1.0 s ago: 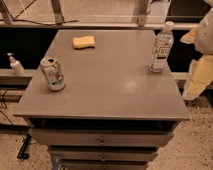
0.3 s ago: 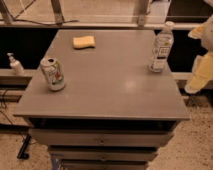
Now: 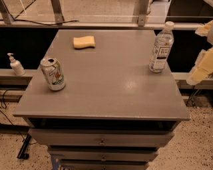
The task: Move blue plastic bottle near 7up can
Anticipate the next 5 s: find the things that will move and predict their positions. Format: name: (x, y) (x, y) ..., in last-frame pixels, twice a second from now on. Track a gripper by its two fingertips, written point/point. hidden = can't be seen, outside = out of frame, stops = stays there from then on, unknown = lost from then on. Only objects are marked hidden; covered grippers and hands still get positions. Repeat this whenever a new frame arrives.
clear plastic bottle with white cap: (162, 48) (162, 48) (162, 48) (162, 48) (162, 48) (162, 48) (159, 45) (154, 42) (147, 43) (138, 52) (127, 53)
robot gripper: (190, 81)/(196, 32) (182, 71)/(194, 32) (173, 68)/(188, 38) (168, 63)/(184, 37) (163, 61)/(177, 40) (158, 59)/(168, 44) (153, 53)/(162, 43) (149, 50)/(157, 40) (143, 52)/(151, 41) (135, 61)/(142, 48) (123, 63)/(130, 48)

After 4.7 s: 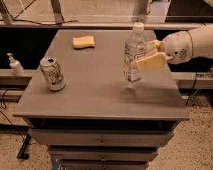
clear plastic bottle with white cap: (135, 55) (123, 52) (110, 49) (98, 49) (88, 55) (78, 61) (73, 64) (72, 64) stops
robot gripper: (132, 64)/(139, 50) (119, 62)/(126, 47) (105, 59)/(113, 45) (93, 59)/(101, 45) (83, 64)/(91, 51) (74, 70)/(81, 56) (69, 73)/(76, 59) (68, 74)/(74, 60) (68, 74)/(74, 60) (69, 82)/(77, 60) (76, 85)/(86, 54)

